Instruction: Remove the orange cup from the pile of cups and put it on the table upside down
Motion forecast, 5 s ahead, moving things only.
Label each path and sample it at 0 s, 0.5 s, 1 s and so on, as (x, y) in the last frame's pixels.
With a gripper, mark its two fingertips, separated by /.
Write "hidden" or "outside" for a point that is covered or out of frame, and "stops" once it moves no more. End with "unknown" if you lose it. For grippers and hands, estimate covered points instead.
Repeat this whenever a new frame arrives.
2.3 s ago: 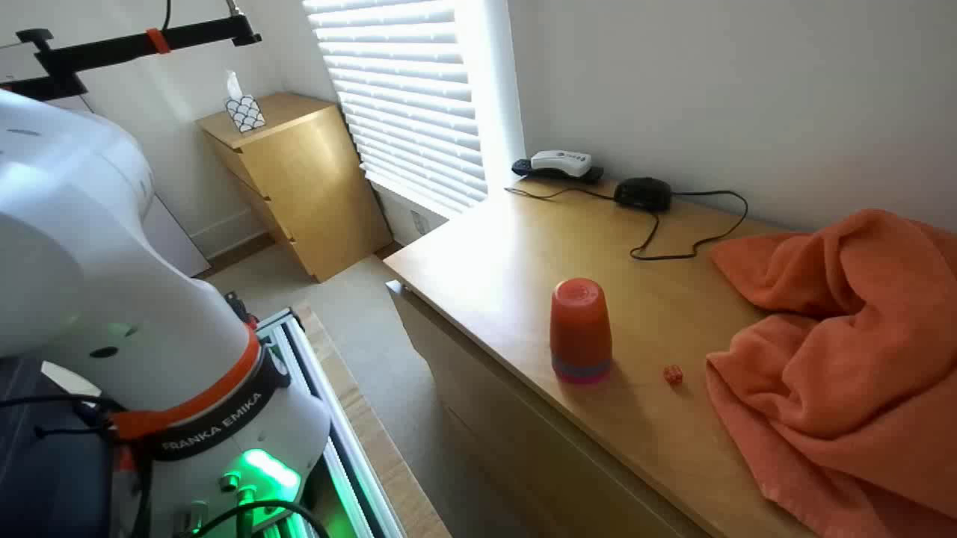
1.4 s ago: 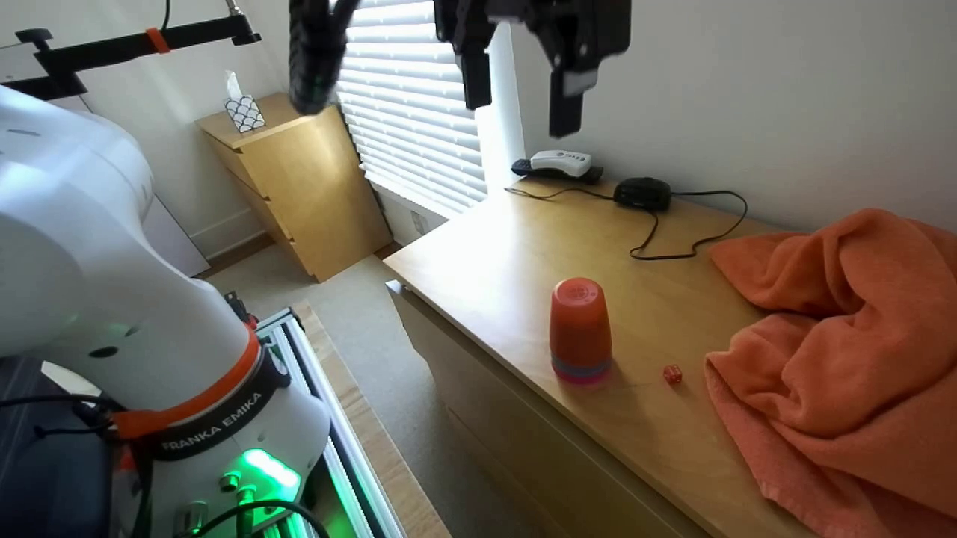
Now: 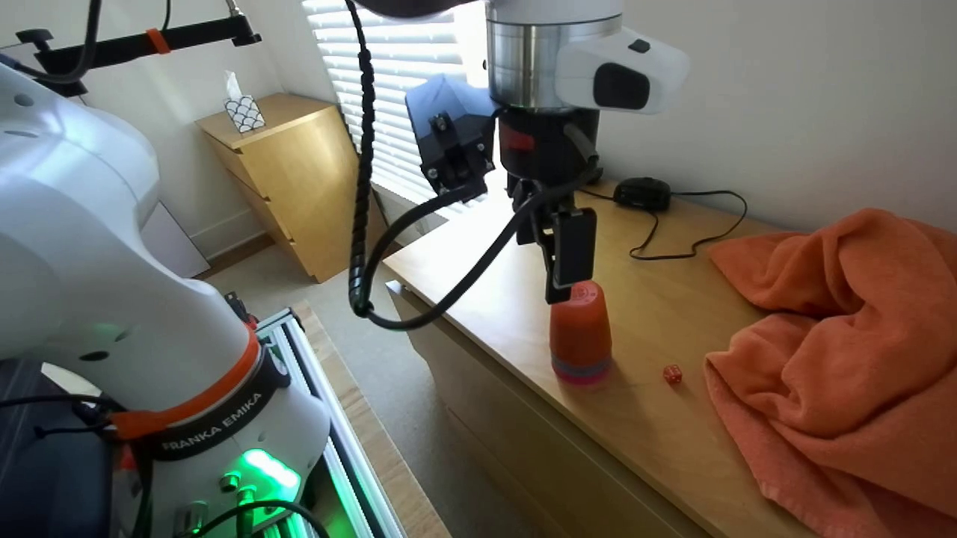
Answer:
orange cup: (580, 323) (580, 323) (580, 323) (589, 318) (598, 312) (608, 307) (597, 301) (600, 297) (608, 294) (614, 289) (614, 283)
blue cup: (580, 333) (580, 333) (580, 333) (589, 328) (599, 323) (609, 317) (597, 311) (600, 307) (608, 304) (614, 299) (614, 293)
pink cup: (582, 342) (582, 342) (582, 342) (590, 338) (600, 333) (609, 328) (597, 321) (599, 318) (607, 314) (612, 310) (613, 305)
gripper: (558, 299)/(527, 246) (573, 317)/(549, 263) (581, 328)/(558, 275) (580, 327)/(563, 285) (582, 324)/(569, 287) (600, 305)/(589, 268) (598, 298)/(587, 263) (601, 296)/(592, 261) (611, 287)/(601, 255) (598, 284)/(589, 252) (618, 275)/(608, 243)

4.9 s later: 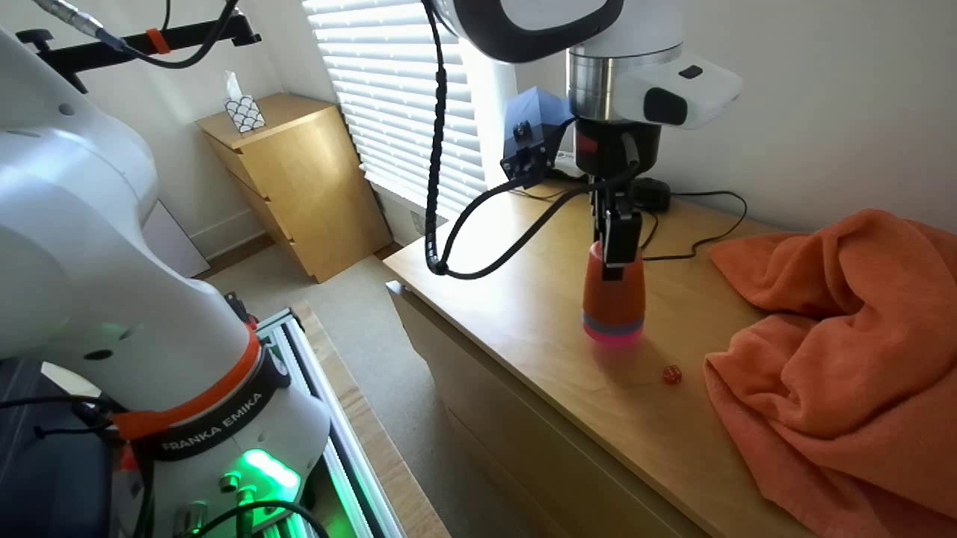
orange cup: (615, 282) (612, 283) (610, 285) (609, 288) (603, 288) (610, 285) (627, 279) (635, 269) (629, 229) (582, 208) (567, 226)
blue cup: (615, 293) (612, 294) (609, 296) (609, 298) (603, 299) (610, 303) (627, 311) stops
pink cup: (613, 305) (611, 306) (609, 307) (609, 309) (602, 309) (609, 313) (627, 320) stops
gripper: (612, 277)/(603, 246) (610, 272)/(600, 240) (607, 282)/(598, 250) (607, 282)/(598, 250) (599, 288)/(590, 256) (594, 277)/(585, 245) (622, 273)/(612, 243) (629, 266)/(618, 236) (624, 219)/(611, 193) (575, 194)/(562, 173) (549, 217)/(531, 198)

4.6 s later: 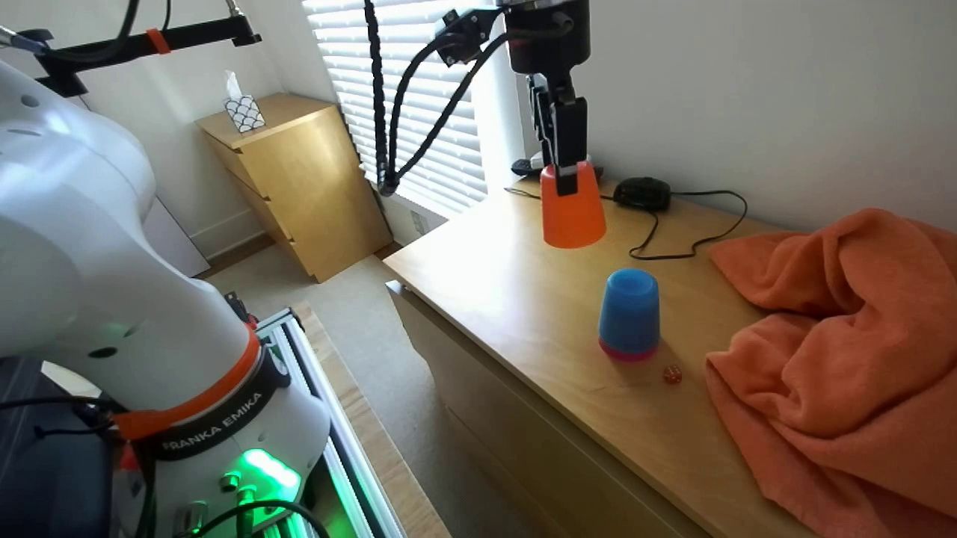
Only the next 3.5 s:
orange cup: (571, 205) (566, 231) (560, 257) (559, 268) stops
gripper: (568, 194)/(554, 174) (549, 225)/(530, 206) (558, 255)/(537, 236) (561, 260)/(539, 241) (567, 257)/(537, 229) (561, 232)/(532, 205) (555, 199)/(526, 175) (553, 198)/(525, 174)

